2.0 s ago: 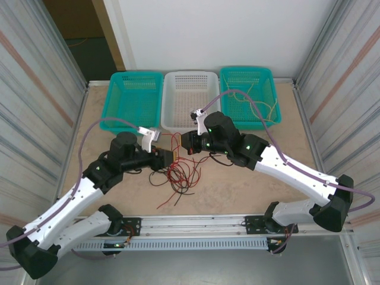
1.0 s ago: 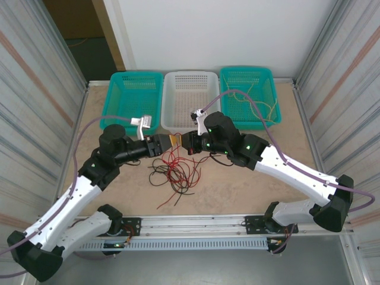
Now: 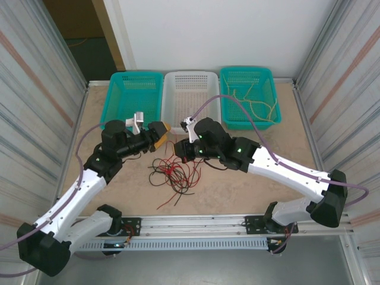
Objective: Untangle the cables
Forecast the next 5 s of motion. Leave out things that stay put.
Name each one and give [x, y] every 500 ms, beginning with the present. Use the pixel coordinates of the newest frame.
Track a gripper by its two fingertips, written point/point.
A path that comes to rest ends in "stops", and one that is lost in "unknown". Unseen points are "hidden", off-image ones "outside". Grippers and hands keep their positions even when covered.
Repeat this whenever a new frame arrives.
red cable: [175, 156] [171, 159] [174, 149] [175, 149] [175, 151] [176, 150] [180, 147] [184, 145] [186, 141] [182, 139] [181, 135]
robot's left gripper: [167, 137]/[171, 129] [157, 133]/[161, 124] [163, 152]/[168, 147] [173, 152]/[180, 154] [176, 151]/[176, 151] [171, 147]/[171, 147] [170, 146]/[170, 146] [176, 137]/[176, 137] [192, 143]/[193, 143] [178, 138]/[178, 138] [181, 138]/[181, 138]
robot's right gripper: [174, 148]/[174, 148] [172, 151]/[172, 151] [181, 140]/[182, 140] [179, 142]/[179, 142] [178, 140]/[178, 140] [178, 146]/[188, 144] [177, 150]/[178, 150] [180, 145]/[181, 145] [182, 142]/[183, 142] [184, 149]/[184, 149] [189, 146]/[189, 146]

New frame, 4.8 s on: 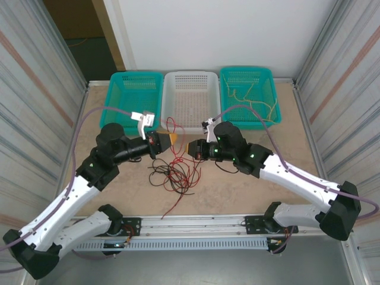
red cable: [178, 139] [184, 131] [167, 130] [137, 90] [159, 67] [189, 61] [192, 102] [193, 110] stops
robot's left gripper: [177, 136]/[177, 136] [181, 136]/[181, 137] [146, 123]/[146, 123] [131, 91]/[132, 91] [147, 51]/[147, 50] [184, 52]/[185, 51] [178, 96]/[190, 87] [149, 128]/[162, 126] [150, 175]/[160, 172] [145, 173]/[154, 170] [151, 162]/[160, 160]
robot's right gripper: [187, 148]/[187, 148] [199, 147]/[199, 148] [211, 145]/[212, 146] [220, 139]/[228, 142] [227, 141]/[235, 144] [233, 147]/[242, 149] [235, 148]/[244, 151] [206, 159]/[217, 161] [183, 162]/[193, 162] [184, 164]/[192, 164] [196, 161]/[207, 162]

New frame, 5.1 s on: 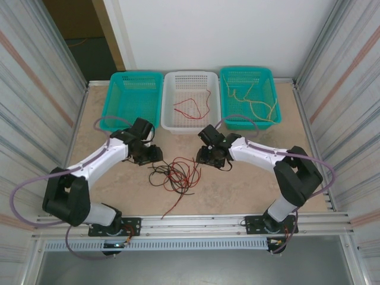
red cable: [174, 188] [171, 189] [169, 189] [173, 182] [177, 174] [179, 165] [181, 156] [178, 138] [179, 122] [185, 88] [189, 89]
robot's left gripper: [152, 161]/[160, 159] [150, 164]/[158, 162] [155, 177]/[163, 176] [158, 184]/[165, 183] [166, 162]/[166, 162] [169, 145]/[170, 145] [170, 149]/[170, 149] [165, 140]/[165, 140] [164, 129]/[164, 129] [163, 89]/[163, 88] [164, 103]/[176, 98]
robot's right gripper: [200, 160]/[209, 163] [185, 169]/[195, 171] [183, 167]/[192, 169] [184, 161]/[193, 163] [186, 159]/[195, 160] [190, 145]/[201, 147] [198, 139]/[207, 143] [202, 139]/[202, 140] [213, 137]/[214, 139] [240, 144]/[246, 151] [230, 153]/[239, 159]

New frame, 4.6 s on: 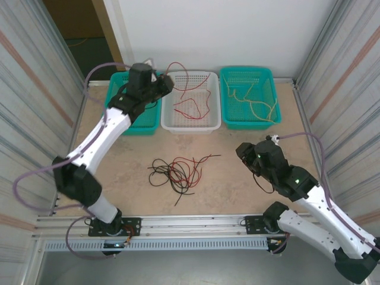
red cable: [186, 81] [190, 90] [194, 100] stops
black cable: [169, 179] [169, 179] [169, 179] [169, 179] [169, 178] [169, 177] [171, 158] [172, 143] [169, 144] stops
robot's left gripper: [169, 83]/[171, 82] [160, 108]/[170, 104] [143, 163]/[150, 160] [137, 165]/[144, 161] [135, 165]/[142, 162] [134, 165]/[143, 162] [149, 151]/[157, 147] [162, 140]/[167, 140] [166, 136]/[166, 136] [159, 129]/[159, 129] [164, 135]/[164, 135]
robot's right gripper: [239, 148]/[245, 154] [221, 155]/[232, 160] [181, 166]/[188, 166] [162, 168]/[169, 167] [163, 173]/[170, 171] [168, 172]/[168, 172] [175, 138]/[176, 138] [180, 137]/[181, 137] [178, 142]/[179, 142] [172, 156]/[182, 153] [183, 136]/[193, 135]

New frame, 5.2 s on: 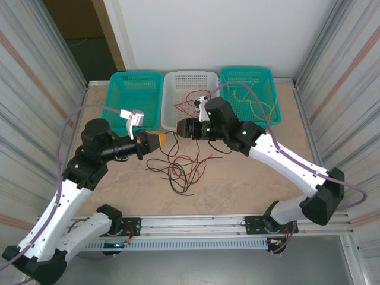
black cable: [170, 147] [165, 137] [160, 127] [155, 118] [147, 115] [141, 112] stops
robot's left gripper: [166, 137]/[166, 137] [166, 137]/[166, 137] [147, 126]/[148, 126] [138, 98]/[138, 98] [120, 64]/[120, 64] [123, 93]/[134, 85] [149, 109]/[159, 102] [159, 114]/[169, 107] [155, 110]/[166, 105] [158, 116]/[170, 111] [159, 115]/[171, 110]
robot's right gripper: [177, 128]/[185, 129] [173, 137]/[174, 137] [185, 133]/[185, 133] [185, 143]/[192, 146] [200, 142]/[210, 144] [209, 143]/[220, 146] [209, 149]/[219, 152] [211, 153]/[221, 156] [211, 153]/[221, 156] [241, 147]/[251, 152] [243, 152]/[252, 156]

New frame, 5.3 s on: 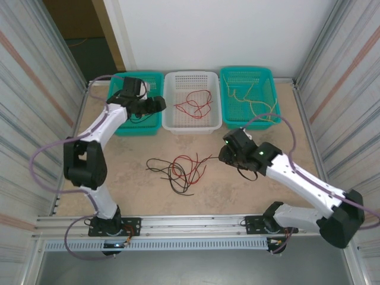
red cable: [190, 168] [190, 168] [190, 168] [190, 168] [190, 168] [190, 165] [190, 159] stops
black cable: [185, 173] [185, 173] [185, 173] [185, 173] [185, 172] [185, 168] [186, 163] [186, 160] [187, 159] [191, 156] [194, 154]
robot's left gripper: [149, 110]/[164, 106] [147, 132]/[161, 130] [151, 149]/[163, 147] [152, 152]/[164, 150] [154, 153]/[166, 151] [161, 146]/[173, 146] [182, 136]/[193, 145] [189, 132]/[200, 143] [196, 138]/[203, 148] [202, 145]/[205, 150] [210, 150]/[212, 153]
robot's right gripper: [223, 155]/[232, 158] [208, 153]/[214, 156] [205, 152]/[213, 155] [220, 156]/[227, 162] [219, 156]/[219, 157] [207, 112]/[207, 112] [196, 116]/[197, 116] [200, 108]/[200, 108] [202, 104]/[202, 104] [210, 100]/[210, 100] [217, 97]/[217, 97]

